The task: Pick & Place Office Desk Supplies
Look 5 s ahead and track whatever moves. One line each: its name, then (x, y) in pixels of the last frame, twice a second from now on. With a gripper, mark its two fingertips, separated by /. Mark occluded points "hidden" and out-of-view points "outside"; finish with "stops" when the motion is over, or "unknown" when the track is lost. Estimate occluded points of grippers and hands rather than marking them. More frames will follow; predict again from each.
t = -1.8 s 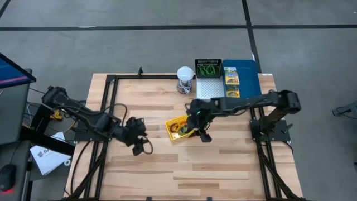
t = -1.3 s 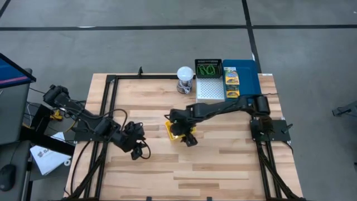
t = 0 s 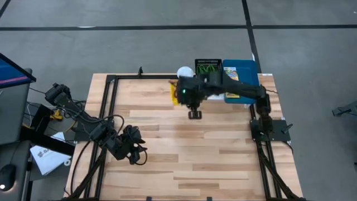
yellow plastic basket with supplies: (186, 92) (199, 78) (204, 81) (210, 84) stops
robot's left gripper: (145, 142)/(147, 148) (147, 140)/(149, 146) (148, 139)/(150, 144) (149, 137)/(152, 141) (150, 136)/(153, 140) (150, 136)/(153, 140) (150, 136)/(153, 140) (150, 136)/(153, 141) (150, 133)/(153, 138) (134, 126)/(136, 131) (148, 123)/(149, 128)
robot's right gripper: (186, 103)/(186, 103) (197, 87)/(197, 86) (204, 89)/(204, 89) (208, 92)/(208, 92) (208, 94)/(208, 94) (208, 97)/(208, 94) (210, 96)/(210, 93) (211, 94)/(212, 91) (202, 98)/(202, 95) (213, 119)/(212, 117) (216, 115)/(217, 112)

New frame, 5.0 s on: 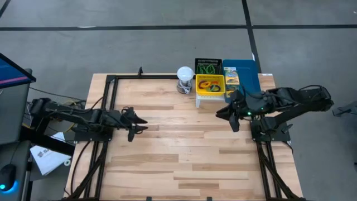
robot's right gripper: (216, 115)/(217, 112) (215, 114)/(215, 112) (215, 118)/(216, 116) (198, 152)/(198, 149) (187, 123)/(187, 120) (214, 120)/(213, 117) (222, 122)/(222, 119) stops

